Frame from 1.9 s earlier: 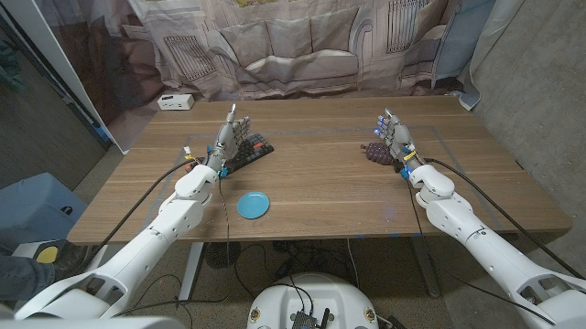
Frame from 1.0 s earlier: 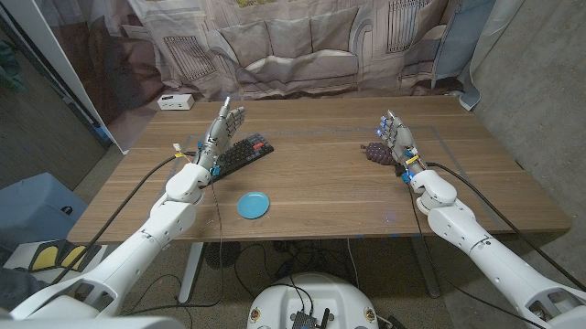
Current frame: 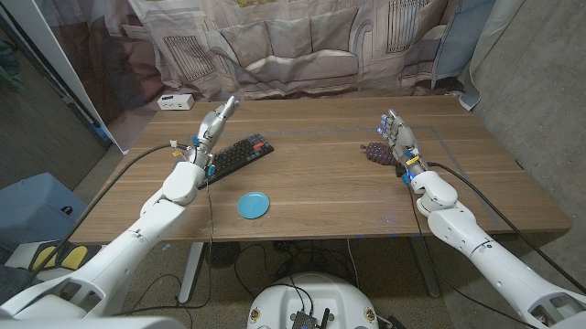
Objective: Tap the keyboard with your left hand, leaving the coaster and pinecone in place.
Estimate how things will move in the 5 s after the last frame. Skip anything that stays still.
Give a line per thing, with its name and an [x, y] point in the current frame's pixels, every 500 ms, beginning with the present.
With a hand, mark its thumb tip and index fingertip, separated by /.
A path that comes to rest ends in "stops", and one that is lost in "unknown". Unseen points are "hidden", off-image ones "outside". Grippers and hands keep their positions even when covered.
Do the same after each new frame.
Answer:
left robot hand: [233, 97]/[238, 101] [237, 99]/[234, 100] [243, 103]/[236, 100] [248, 107]/[238, 100] [250, 107]/[237, 101] [253, 107]/[236, 104] [257, 109]/[237, 107] [262, 112]/[239, 110] [265, 115]/[241, 114] [268, 120]/[244, 119] [271, 125]/[248, 124]
right robot hand: [390, 111]/[383, 116] [389, 111]/[382, 117] [391, 110]/[383, 116] [392, 109]/[384, 115] [394, 112]/[386, 118] [396, 114]/[388, 121] [398, 115]/[390, 122] stops

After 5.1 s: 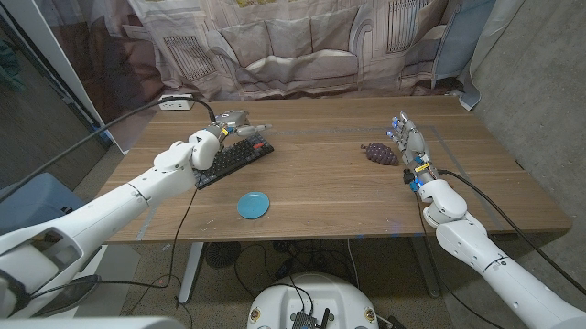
left robot hand: [271, 126]/[248, 125] [273, 129]/[251, 128] [275, 133]/[253, 131] [277, 136]/[255, 133] [277, 138]/[257, 136] [278, 141]/[258, 138] stops

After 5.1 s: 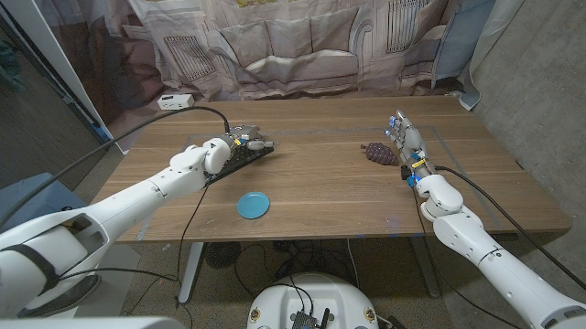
left robot hand: [277, 144]/[261, 138] [277, 142]/[262, 133] [277, 140]/[263, 128] [277, 138]/[264, 123] [277, 134]/[264, 117] [276, 130]/[263, 113] [275, 124]/[261, 111] [271, 116]/[258, 107] [265, 108]/[255, 104] [259, 101]/[251, 102] [254, 98]/[254, 101]

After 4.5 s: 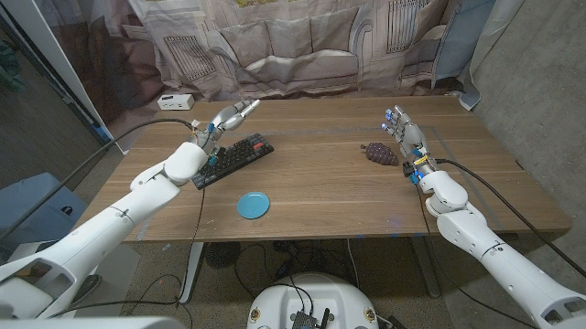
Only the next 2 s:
left robot hand: [259, 101]/[251, 102] [254, 98]/[254, 101] [249, 95]/[258, 100] stops

